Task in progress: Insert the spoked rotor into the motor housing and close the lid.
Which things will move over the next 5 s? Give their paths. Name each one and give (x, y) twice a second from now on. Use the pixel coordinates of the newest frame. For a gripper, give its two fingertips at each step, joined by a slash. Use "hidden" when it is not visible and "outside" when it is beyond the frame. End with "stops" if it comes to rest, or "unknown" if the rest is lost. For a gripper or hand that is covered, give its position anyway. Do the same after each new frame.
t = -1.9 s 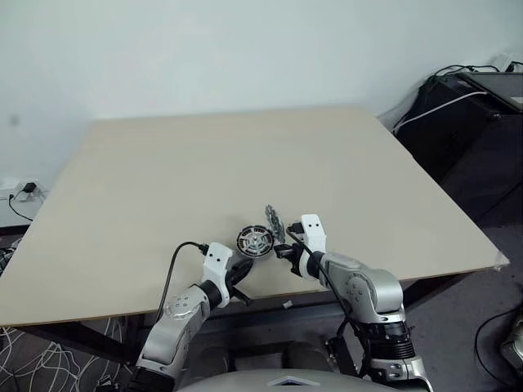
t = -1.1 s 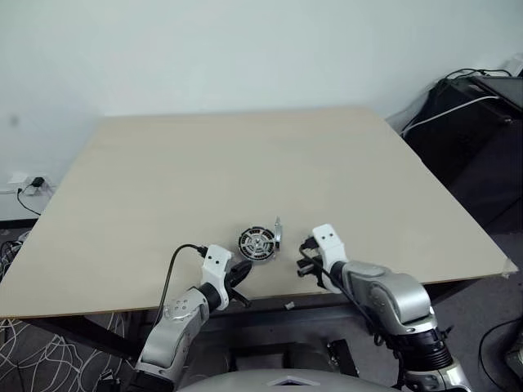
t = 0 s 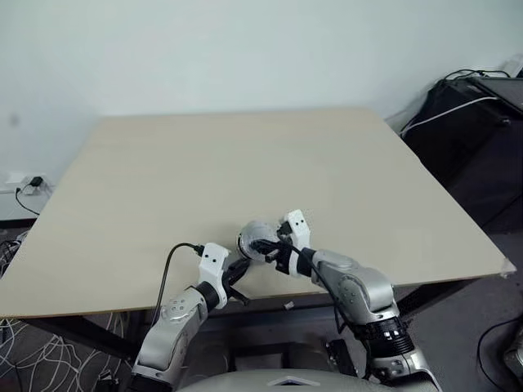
left gripper: (247, 257)/(250, 260) (245, 256)/(249, 259) (244, 255)/(247, 258) (243, 257)/(247, 259) (243, 257)/(246, 260) (243, 258)/(246, 260) (237, 261)/(240, 263) (235, 264)/(238, 266) (233, 267)/(237, 268) (233, 261)/(236, 262) (236, 241)/(240, 243)

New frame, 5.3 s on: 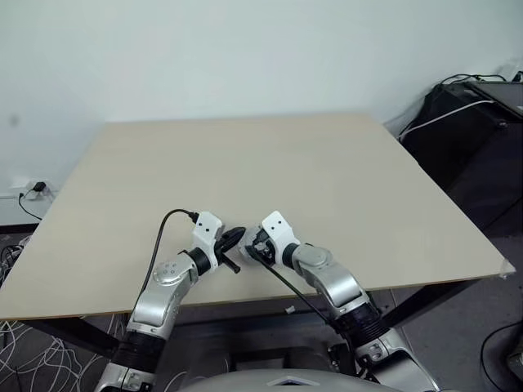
gray round motor housing: (258, 247) (258, 247) (260, 247) (261, 247) (262, 243) (262, 243) (260, 243) (258, 243) (259, 243) (261, 243) (269, 245)
gray hinged housing lid: (258, 244) (258, 244) (260, 245) (261, 244) (262, 241) (262, 240) (260, 240) (258, 240) (259, 240) (261, 240) (269, 243)
left gripper: (243, 227)/(246, 229) (242, 229)/(245, 231) (237, 249)/(240, 251) (235, 251)/(239, 252) (235, 244)/(238, 246) (238, 238)/(241, 240) (244, 229)/(247, 232) (248, 226)/(251, 228) (245, 227)/(248, 230) (250, 229)/(253, 231) (260, 228)/(262, 231)
right gripper: (245, 247)/(250, 243) (245, 247)/(250, 243) (246, 247)/(251, 243) (247, 245)/(252, 241) (249, 242)/(254, 238) (249, 241)/(254, 237) (247, 241)/(252, 238) (246, 241)/(251, 238) (246, 241)/(251, 238) (248, 240)/(253, 237) (258, 249)/(265, 243)

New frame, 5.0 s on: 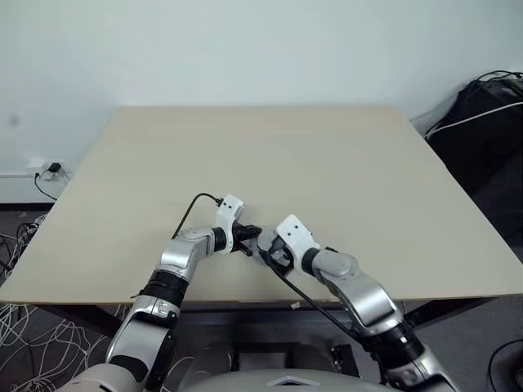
gray round motor housing: (269, 245) (271, 245) (271, 245) (269, 245) (265, 245) (259, 246) (255, 246) (255, 246) (255, 245) (253, 246) (251, 248)
gray hinged housing lid: (269, 243) (271, 243) (271, 243) (269, 243) (265, 243) (259, 243) (255, 243) (255, 243) (255, 242) (253, 243) (251, 245)
left gripper: (260, 228)/(262, 231) (261, 228)/(264, 230) (260, 228)/(263, 230) (259, 228)/(261, 231) (254, 228)/(257, 231) (249, 228)/(252, 231) (246, 228)/(248, 231) stops
right gripper: (258, 249)/(265, 243) (280, 240)/(287, 238) (284, 237)/(292, 245) (276, 238)/(289, 251) (268, 237)/(282, 254) (261, 236)/(274, 255) (253, 237)/(267, 256) (256, 236)/(265, 252) (257, 237)/(263, 250) (255, 241)/(261, 252) (253, 242)/(259, 253)

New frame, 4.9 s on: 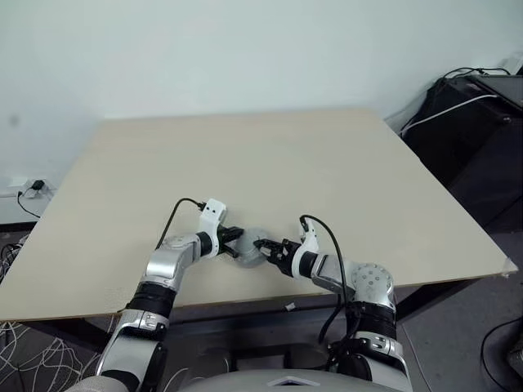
gray round motor housing: (251, 248) (251, 248) (258, 240) (257, 220) (244, 212) (233, 218) (220, 231) (217, 234) (217, 234) (203, 226) (190, 213)
gray hinged housing lid: (251, 245) (251, 245) (258, 237) (257, 217) (244, 208) (233, 214) (220, 228) (217, 231) (217, 231) (203, 224) (190, 211)
left gripper: (242, 229)/(244, 231) (254, 231)/(257, 234) (241, 235)/(242, 240) (215, 239)/(214, 245) (209, 230)/(208, 241) (212, 223)/(213, 240) (214, 222)/(214, 247) (215, 222)/(215, 243) (216, 222)/(216, 241) (203, 215)/(203, 233) (189, 202)/(190, 219)
right gripper: (253, 243)/(259, 253) (253, 242)/(259, 253) (261, 234)/(267, 246) (264, 215)/(267, 227) (252, 205)/(256, 220) (241, 211)/(246, 226) (228, 224)/(233, 240) (225, 228)/(230, 243) (224, 227)/(232, 244) (239, 221)/(247, 235) (253, 222)/(267, 227)

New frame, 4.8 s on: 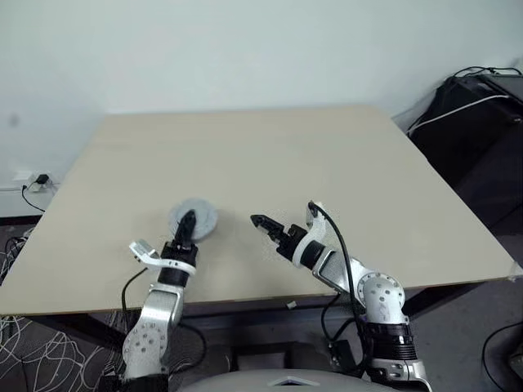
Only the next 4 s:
gray round motor housing: (193, 220) (185, 202) (195, 206) (190, 212) (185, 217) stops
gray hinged housing lid: (193, 218) (185, 199) (195, 203) (190, 209) (185, 215) stops
left gripper: (192, 210)/(193, 227) (184, 190)/(186, 207) (194, 194)/(195, 210) (190, 198)/(190, 215) (186, 201)/(186, 223) (181, 221)/(199, 235) (181, 244)/(218, 245) (181, 226)/(216, 229) (183, 226)/(217, 229)
right gripper: (251, 216)/(258, 228) (256, 230)/(281, 226) (268, 234)/(296, 220) (266, 236)/(294, 223) (266, 236)/(294, 224) (273, 239)/(302, 228) (280, 242)/(311, 232) (306, 246)/(342, 238) (297, 236)/(333, 229)

